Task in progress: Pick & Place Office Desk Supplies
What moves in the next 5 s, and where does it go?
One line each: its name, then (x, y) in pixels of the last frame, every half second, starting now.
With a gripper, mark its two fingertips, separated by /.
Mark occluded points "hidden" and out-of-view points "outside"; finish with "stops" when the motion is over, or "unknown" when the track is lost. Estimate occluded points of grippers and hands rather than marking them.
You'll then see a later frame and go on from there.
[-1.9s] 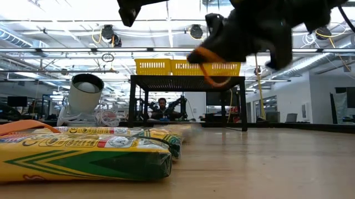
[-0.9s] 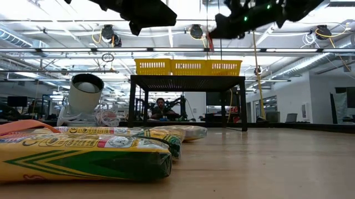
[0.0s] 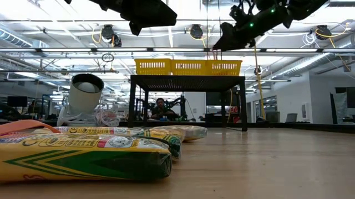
orange rubber band: (215, 59) (222, 63) (223, 71) stops
orange rubber band: hidden hidden hidden hidden hidden hidden hidden hidden hidden (112, 74) (168, 26)
robot's left gripper: (175, 22)/(176, 17) (175, 22)/(176, 17) (176, 24)/(177, 19) (167, 41)/(168, 37) (136, 86)/(136, 83) (68, 119)/(63, 116) (70, 126)/(67, 124) (61, 148)/(58, 149) (68, 138)/(68, 138) (127, 63)/(127, 63) (176, 10)/(176, 10)
robot's right gripper: (218, 49)/(225, 50) (225, 55)/(231, 55) (226, 53)/(231, 53) (222, 50)/(227, 53) (233, 17)/(233, 25) (236, 14)/(233, 22) (238, 17)/(234, 26) (238, 17)/(235, 25) (238, 17)/(235, 25) (238, 17)/(234, 25) (233, 17)/(230, 26)

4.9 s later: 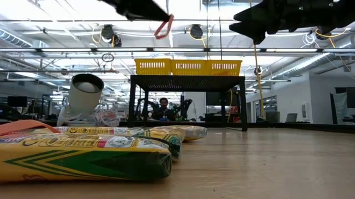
orange rubber band: (164, 27) (182, 23) (205, 19) (208, 20) (210, 22) (211, 29) (212, 35) (210, 38) (206, 37) (212, 48) (219, 66)
robot's left gripper: (171, 17)/(171, 17) (188, 11)/(188, 11) (206, 11)/(206, 11) (205, 15)/(205, 15) (205, 17)/(205, 16) (199, 19)/(204, 11) (183, 1)/outside (138, 2)/outside (117, 32)/(116, 20) (113, 38)/(113, 26) (113, 38)/(113, 26)
robot's right gripper: (235, 18)/(232, 27) (223, 13)/(219, 22) (217, 5)/(211, 16) (211, 9)/(208, 17) (209, 11)/(209, 11) (209, 19)/(209, 19) (209, 21)/(209, 21) (207, 34)/(207, 34) (199, 26)/(199, 26) (212, 46)/(212, 46) (215, 54)/(218, 57)

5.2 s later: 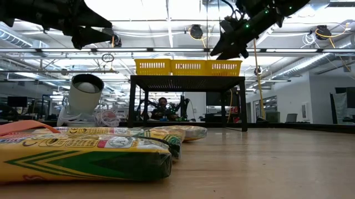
orange rubber band: hidden hidden hidden hidden hidden hidden hidden hidden (20, 112) (63, 103) (112, 97)
yellow and green crayon box: (82, 158) (82, 158) (82, 158) (82, 158) (82, 158) (82, 158) (82, 158) (82, 158) (93, 160) stops
robot's left gripper: (113, 38)/(113, 25) (113, 39)/(113, 24) (116, 42)/(112, 24) (118, 53)/(108, 31) (81, 58)/(54, 21) (24, 129)/outside (3, 168)/outside outside outside (72, 63)/(71, 62) (118, 79)/(118, 78)
robot's right gripper: (216, 55)/(221, 59) (214, 8)/(209, 21) outside/(227, 6) outside/(233, 13) (253, 11)/(239, 24) (252, 9)/(238, 22) stops

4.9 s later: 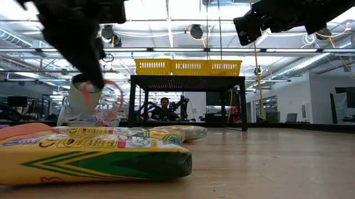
orange rubber band: (103, 101) (148, 84) (186, 54) (187, 51) (189, 49) (193, 47) (201, 48) (208, 48) (213, 48) (218, 62) (223, 71)
robot's left gripper: (107, 85)/(107, 85) (159, 66)/(159, 66) (191, 37)/(191, 37) (194, 33)/(194, 32) (195, 30)/(196, 29) (196, 32)/(197, 28) (183, 0)/outside (142, 2)/outside (125, 32)/(126, 22) (122, 40)/(123, 30) (122, 40)/(123, 30)
robot's right gripper: (250, 7)/(236, 20) (240, 15)/(230, 25) (220, 32)/(213, 39) (205, 31)/(198, 39) (200, 33)/(198, 35) (198, 37)/(198, 37) (200, 45)/(200, 45) (207, 21)/(207, 21) (214, 44)/(214, 44) (217, 54)/(220, 56) (223, 59)/(230, 61)

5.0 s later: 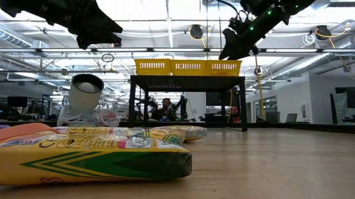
orange rubber band: hidden hidden hidden hidden hidden (130, 113) (159, 52) (172, 35) stops
robot's left gripper: (122, 40)/(123, 30) (122, 53)/(120, 41) (122, 110)/(118, 104) (118, 142)/(117, 143) (114, 147)/(114, 148) (137, 104)/(137, 104) (173, 31)/(173, 31) (179, 24)/(179, 24) (181, 19)/(181, 19) stops
robot's right gripper: (223, 59)/(230, 61) (219, 22)/(219, 32) outside (227, 3)/(219, 14) (228, 6)/(220, 17) (229, 10)/(221, 21) (229, 9)/(221, 21) (213, 10)/(207, 23) (192, 14)/(187, 28) (188, 16)/(185, 25) (187, 21)/(187, 21)

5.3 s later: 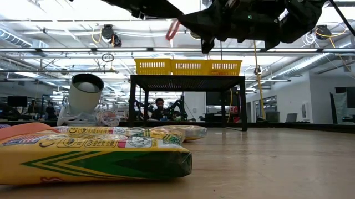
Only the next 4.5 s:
orange rubber band: (173, 30) (188, 37) (202, 37) (216, 46) (223, 58) (222, 60) (221, 63) (220, 65) (220, 69) (220, 69)
robot's left gripper: (182, 16)/(182, 15) (170, 9)/(175, 1) (141, 30)/(143, 25) (126, 41)/(127, 36) (125, 43)/(127, 37) (125, 43)/(127, 37) (125, 43)/(127, 37) (126, 42)/(127, 37) (126, 41)/(127, 35) (129, 50)/(127, 42)
robot's right gripper: (187, 19)/(187, 19) (187, 24)/(187, 24) (203, 34)/(203, 34) (215, 35)/(215, 35) (225, 52)/(225, 52) (222, 51)/(223, 51) (220, 55)/(223, 56) (218, 50)/(223, 55) (217, 44)/(221, 50) outside

